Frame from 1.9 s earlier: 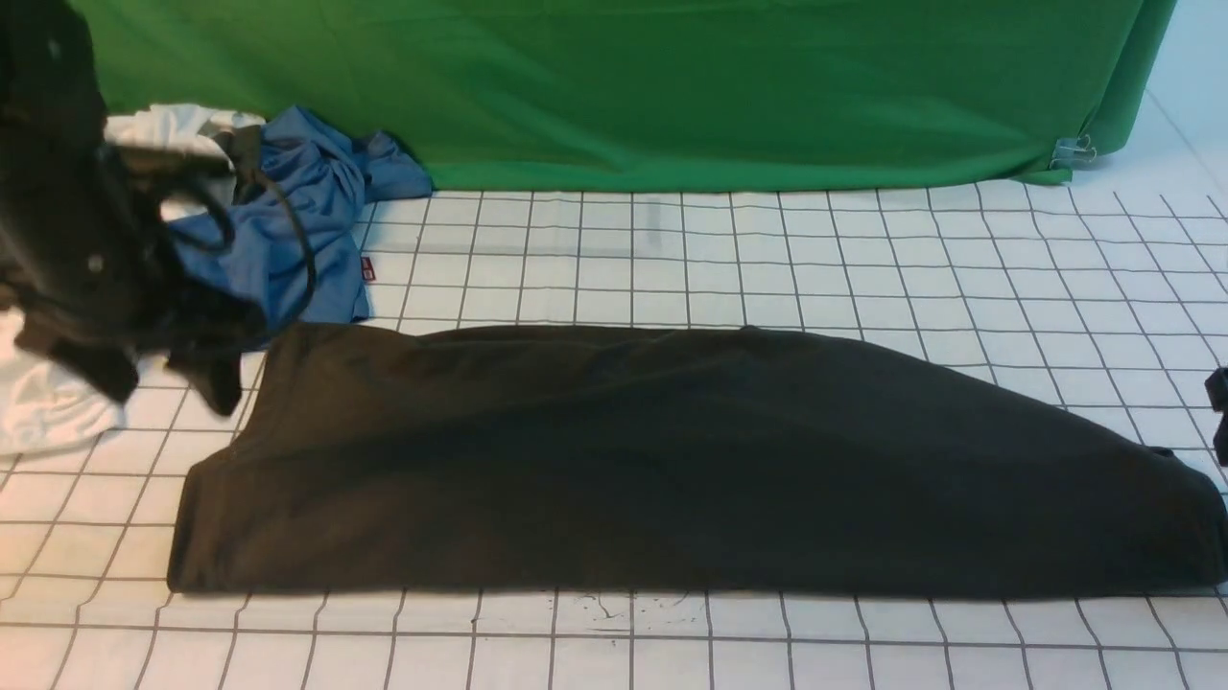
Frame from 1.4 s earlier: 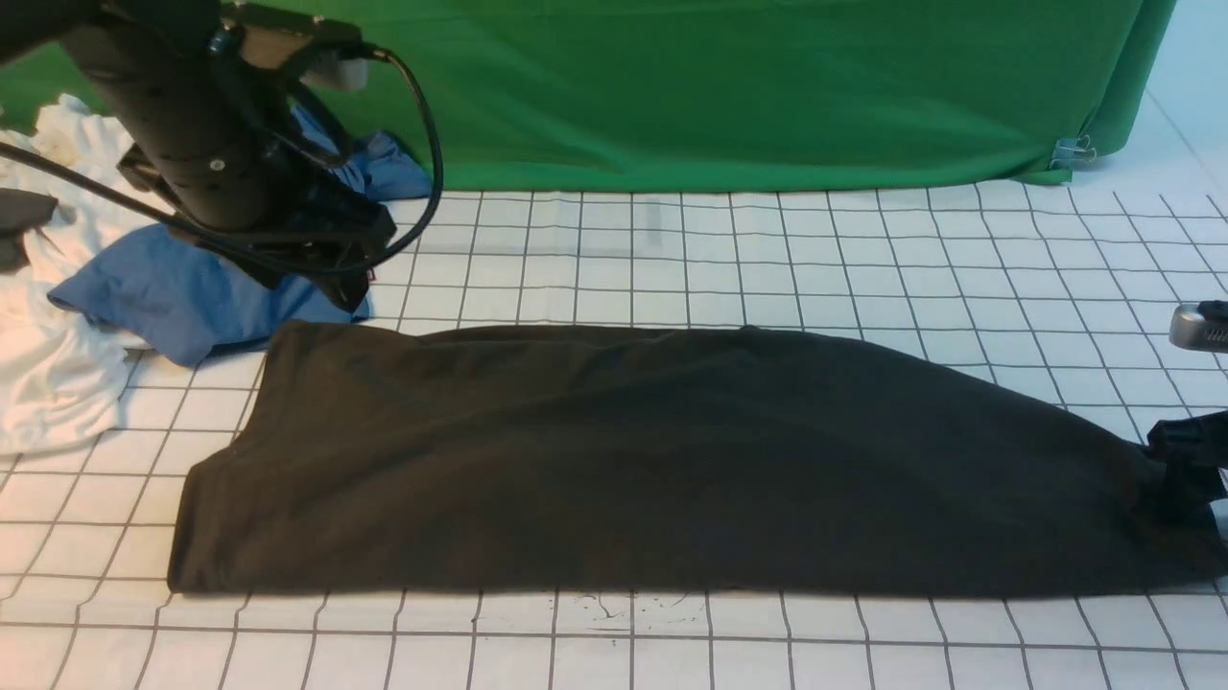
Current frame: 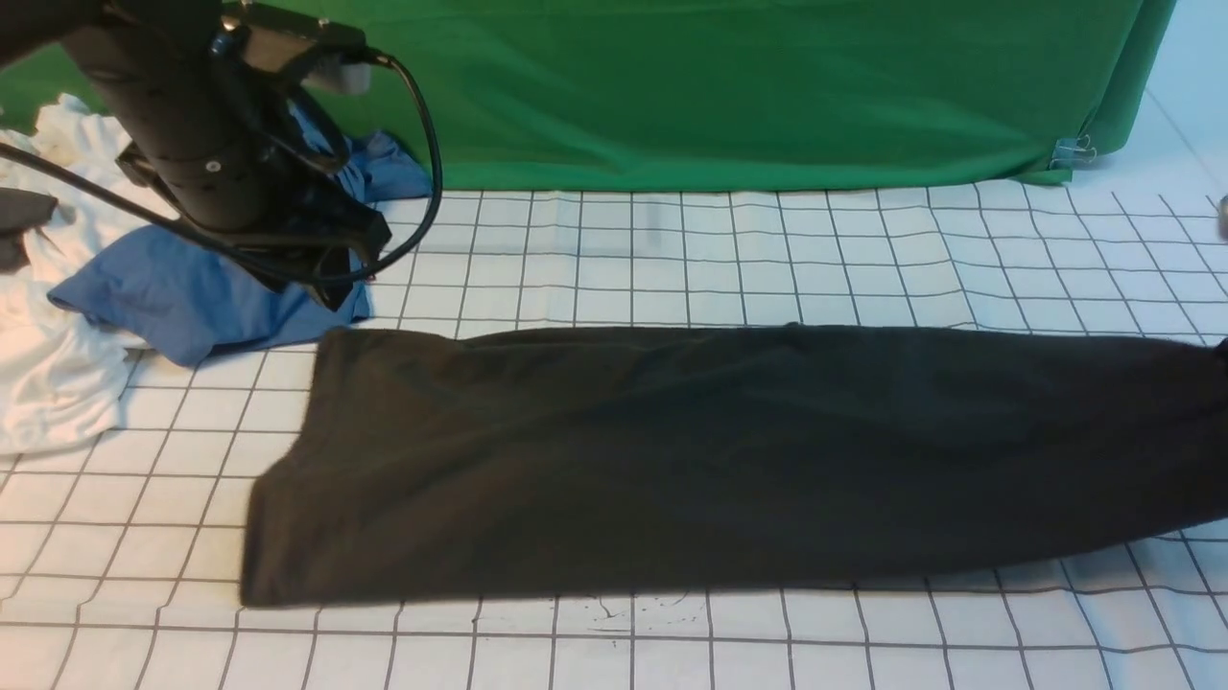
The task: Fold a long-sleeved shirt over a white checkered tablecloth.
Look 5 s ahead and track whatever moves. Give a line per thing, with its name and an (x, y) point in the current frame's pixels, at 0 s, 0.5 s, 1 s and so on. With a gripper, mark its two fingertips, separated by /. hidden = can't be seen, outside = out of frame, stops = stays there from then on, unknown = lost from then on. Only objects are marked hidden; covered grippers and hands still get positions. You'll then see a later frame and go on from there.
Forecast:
dark long-sleeved shirt: (744, 460) (689, 454) (633, 451) (586, 460) stops
robot's left gripper: (295, 284)/(337, 297) (218, 264)/(262, 284) (51, 138)/(112, 155) (23, 101)/(87, 118) (73, 150)/(132, 166) (82, 146)/(140, 161) (72, 137)/(131, 153) (265, 312)/(294, 319) (382, 552)/(387, 554) (313, 341)/(319, 343) (100, 482)/(108, 486)
robot's right gripper: outside (1161, 182)/(1172, 179) (625, 191)/(635, 188) (370, 298)/(380, 294) (359, 269)/(446, 227) (482, 395)/(483, 394) (400, 503)/(402, 501) (625, 382)/(627, 379) (727, 343)/(729, 341) (820, 47)/(825, 45) outside

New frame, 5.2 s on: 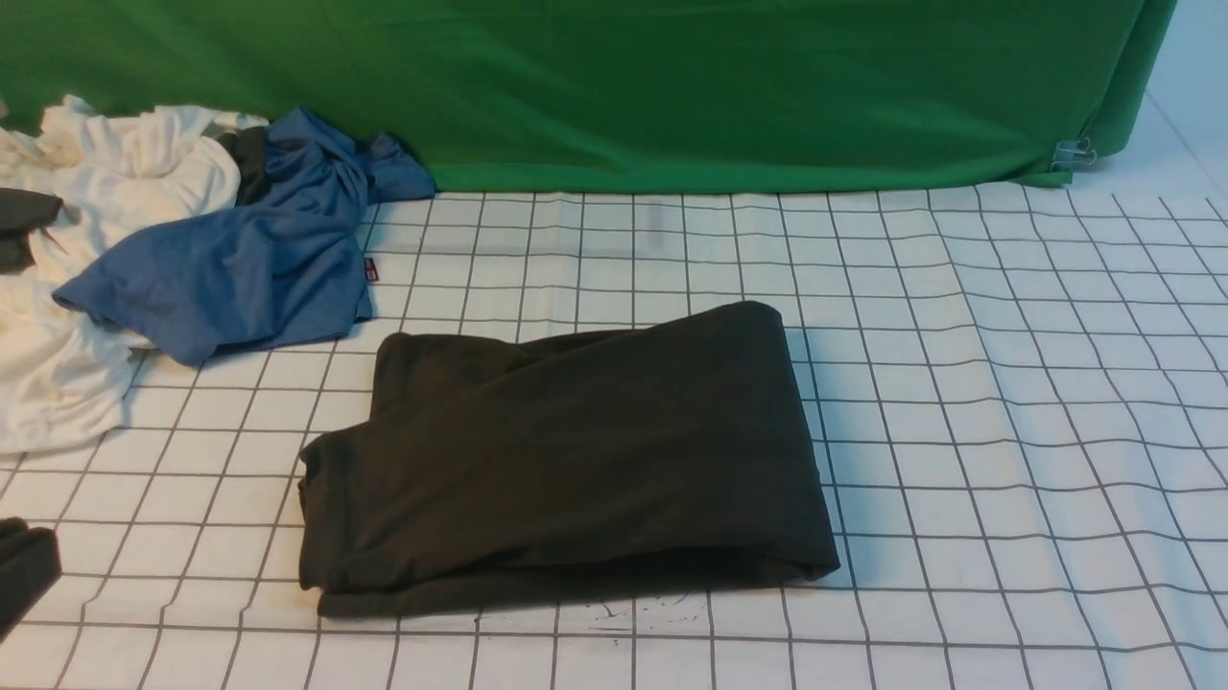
robot's left gripper: (52, 553)/(61, 556) (17, 576)/(26, 579) (15, 575)/(28, 580) (12, 574)/(28, 580) (11, 574)/(29, 581) (10, 573)/(30, 581) (9, 573)/(31, 581) outside/(14, 561) outside (57, 630)/(57, 630) (37, 626)/(37, 626)

